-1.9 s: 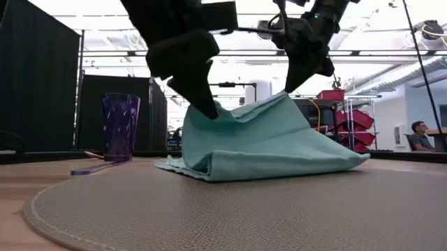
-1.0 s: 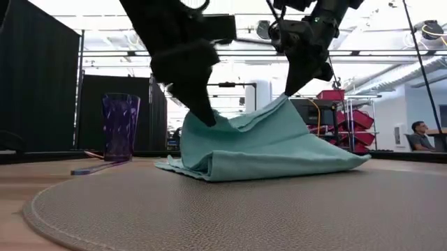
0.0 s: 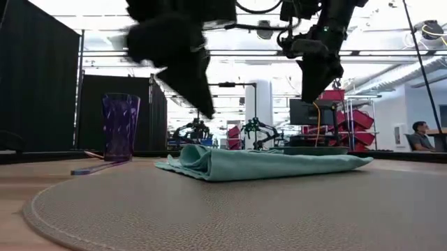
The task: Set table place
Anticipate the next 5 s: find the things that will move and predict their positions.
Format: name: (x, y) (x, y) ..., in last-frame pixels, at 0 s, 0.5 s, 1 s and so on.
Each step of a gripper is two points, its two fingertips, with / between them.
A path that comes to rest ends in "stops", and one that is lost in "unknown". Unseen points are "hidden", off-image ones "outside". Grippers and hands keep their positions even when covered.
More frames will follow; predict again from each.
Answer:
left gripper: (211, 119)/(214, 112) (206, 133)/(211, 123) (201, 147)/(209, 135) (196, 161)/(207, 146) (194, 159)/(203, 148) (193, 157)/(200, 150) (191, 155)/(196, 152) (193, 158)/(197, 154) (200, 154)/(205, 150) (229, 130)/(233, 126) (231, 131)/(236, 126)
right gripper: (309, 103)/(302, 99) (310, 103)/(303, 99) (310, 104)/(303, 99) (310, 104)/(304, 100) (311, 104)/(305, 100) (312, 104)/(306, 100) (314, 105)/(307, 100) (314, 105)/(308, 100) (314, 105)/(309, 100) (317, 104)/(311, 100) (331, 101)/(325, 98)

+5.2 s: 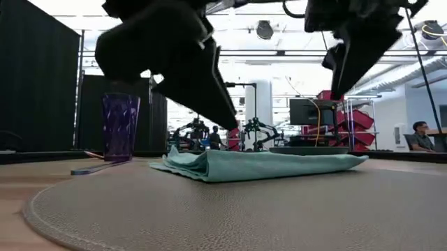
light teal cloth napkin: (256, 165) (256, 165) (256, 165) (254, 163) (251, 160) (248, 158) (257, 140) (266, 121) (266, 123) (249, 143) (241, 152)
left gripper: (232, 131)/(237, 126) (240, 135)/(245, 130) (238, 169)/(244, 162) (242, 168)/(248, 161) (248, 156)/(254, 150) (253, 145)/(260, 139) (260, 106)/(267, 100) (260, 68)/(267, 62) (229, 73)/(236, 68) (207, 113)/(213, 110) (194, 124)/(199, 120)
right gripper: (337, 100)/(331, 97) (358, 145)/(350, 143) (361, 151)/(351, 150) (359, 155)/(349, 153) (357, 160)/(349, 158) (355, 166)/(348, 162) (361, 138)/(355, 135) (367, 105)/(361, 103) (351, 95)/(346, 92) (303, 111)/(299, 108) (284, 134)/(280, 131)

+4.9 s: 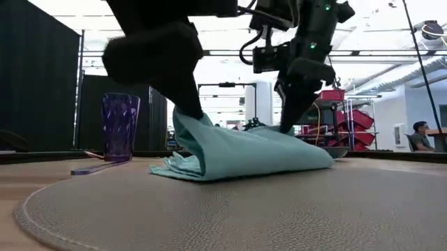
light teal cloth napkin: (242, 151) (240, 155) (239, 158) stops
left gripper: (198, 120)/(203, 116) (179, 140)/(184, 137) (178, 141)/(184, 138) (178, 143)/(183, 139) (167, 101)/(172, 98) (196, 103)/(200, 100) (198, 104)/(202, 101) (182, 79)/(187, 75) (164, 40)/(172, 32) (185, 70)/(200, 59) (219, 129)/(232, 127)
right gripper: (285, 134)/(281, 131) (279, 135)/(276, 132) (279, 136)/(274, 134) (278, 137)/(273, 136) (290, 117)/(286, 114) (323, 110)/(319, 107) (339, 110)/(335, 107) (355, 130)/(351, 127) (338, 139)/(333, 136) (312, 125)/(307, 117) (314, 123)/(309, 116)

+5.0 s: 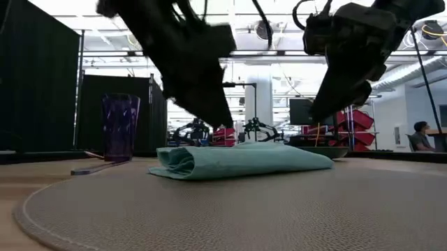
light teal cloth napkin: (239, 161) (239, 161) (238, 162) (231, 163) (212, 164) (192, 165) (161, 166) (124, 168) (87, 169) (73, 170) (69, 171)
round brown leather placemat: (250, 207) (250, 207) (250, 207) (247, 207) (235, 209) stops
left gripper: (219, 129)/(232, 127) (230, 128)/(242, 128) (228, 144)/(239, 142) (221, 156)/(231, 154) (206, 156)/(215, 154) (183, 156)/(191, 154) (154, 145)/(162, 143) (128, 126)/(136, 123) (103, 108)/(110, 104) (95, 136)/(103, 133) (98, 163)/(106, 161)
right gripper: (314, 123)/(309, 116) (330, 142)/(325, 137) (332, 156)/(326, 152) (335, 169)/(328, 165) (341, 173)/(334, 170) (346, 174)/(339, 172) (348, 174)/(341, 172) stops

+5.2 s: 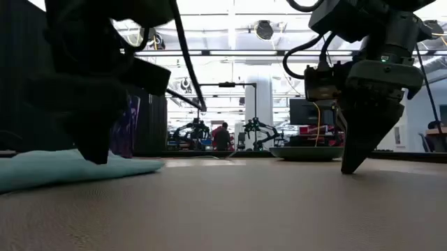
light teal cloth napkin: (66, 171) (45, 167) (45, 167) (45, 167) (45, 167) (50, 167) (58, 167) (55, 168) (45, 167) (34, 168) (34, 168)
left gripper: (98, 165)/(106, 162) (75, 160)/(83, 160) (87, 150)/(96, 148) (54, 153)/(59, 149) (20, 155)/(22, 151) (0, 157)/(0, 153) (6, 155)/(10, 151) (8, 154)/(15, 150) (0, 160)/(0, 155) outside outside
right gripper: (349, 174)/(342, 172) (349, 174)/(342, 172) (350, 174)/(343, 172) (352, 174)/(345, 172) (355, 174)/(347, 172) (356, 174)/(349, 172) (357, 174)/(349, 172) (358, 174)/(350, 172) (358, 174)/(351, 172) (359, 174)/(351, 172) (350, 159)/(342, 156)

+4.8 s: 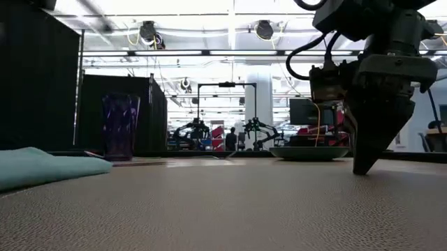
dark green plate: (309, 153) (309, 153) (309, 153) (309, 153) (309, 153) (309, 153) (305, 150) (302, 146) (326, 105) (351, 97) (339, 142)
left gripper: outside outside outside (199, 34)/(196, 29) (222, 63)/(228, 50) (231, 58)/(237, 41) (231, 61)/(238, 44) (231, 64)/(238, 46) (232, 54)/(238, 33) (218, 19)/(221, 9) (209, 1)/(210, 0)
right gripper: (362, 175)/(353, 173) (331, 134)/(325, 130) (328, 111)/(323, 107) (324, 87)/(321, 84) (344, 106)/(328, 107) (350, 139)/(333, 140) (341, 136)/(328, 138) (332, 132)/(324, 135) (349, 93)/(343, 95) (369, 85)/(361, 88) (361, 116)/(351, 121)

